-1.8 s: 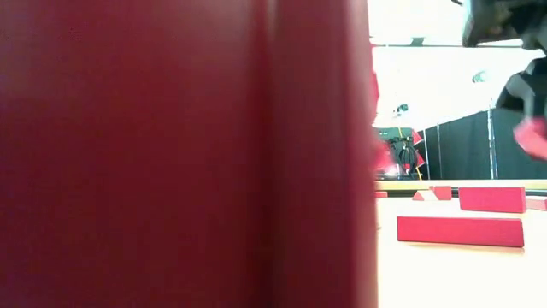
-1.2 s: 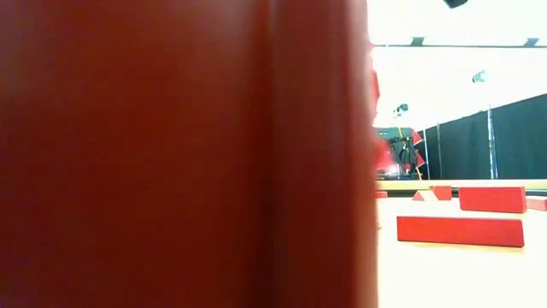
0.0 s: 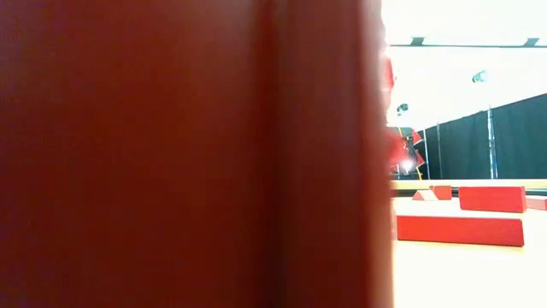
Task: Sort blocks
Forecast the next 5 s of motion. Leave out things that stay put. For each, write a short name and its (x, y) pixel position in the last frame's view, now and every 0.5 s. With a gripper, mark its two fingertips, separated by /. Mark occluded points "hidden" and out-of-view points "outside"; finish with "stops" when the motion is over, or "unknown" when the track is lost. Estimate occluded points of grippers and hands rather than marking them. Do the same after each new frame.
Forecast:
large red container: (195, 154) (195, 154) (195, 154) (195, 154) (202, 154) (208, 154) stops

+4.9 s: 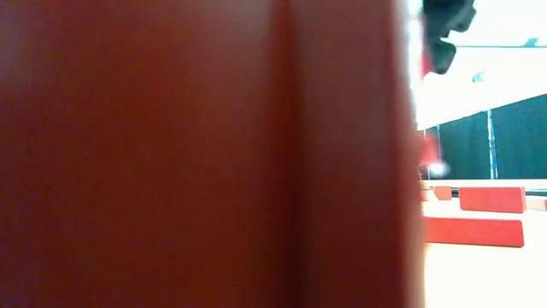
red rectangular block: (492, 199) (492, 199) (492, 199) (492, 199) (478, 186) (444, 151) hidden hidden hidden hidden hidden
black robot gripper: (389, 118)/(408, 118) (457, 160)/(471, 158) (488, 190)/(502, 185) (491, 202)/(505, 198) (476, 192)/(489, 189) (430, 146)/(441, 145) (380, 120)/(391, 120) outside outside outside outside

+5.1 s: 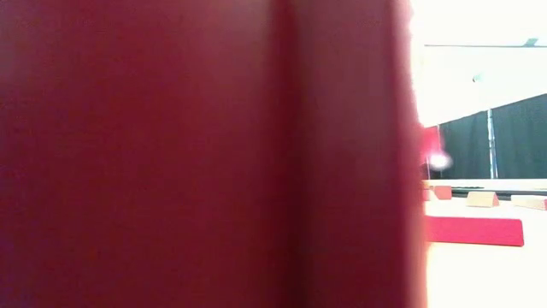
large red container: (211, 154) (211, 154) (211, 154) (211, 154) (211, 154) (211, 154) (211, 154) (211, 154) (211, 154) (217, 154) (224, 154)

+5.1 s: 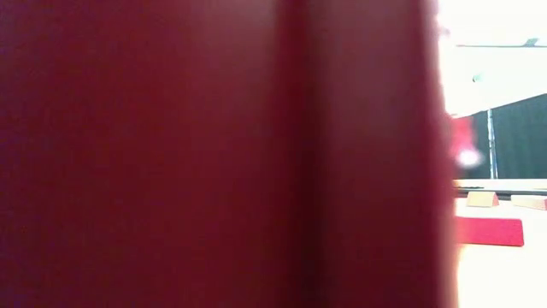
black robot gripper: outside outside outside outside outside outside outside (483, 179)/(498, 177) (466, 183)/(483, 182) (461, 194)/(478, 192) (472, 207)/(485, 204)

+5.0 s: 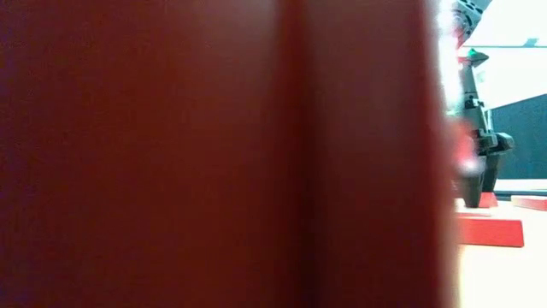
red triangular block: (482, 200) (476, 201) (455, 202) (450, 202) (450, 202) (450, 202) (450, 202) (450, 202) hidden hidden hidden
black robot gripper: (472, 207)/(485, 204) (468, 201)/(475, 197) (446, 199)/(454, 197) (440, 191)/(449, 190) (439, 181)/(449, 179) (438, 171)/(450, 169) (440, 185)/(452, 182) (449, 199)/(456, 195) (454, 209)/(458, 205) (441, 208)/(450, 205) (439, 208)/(448, 206)

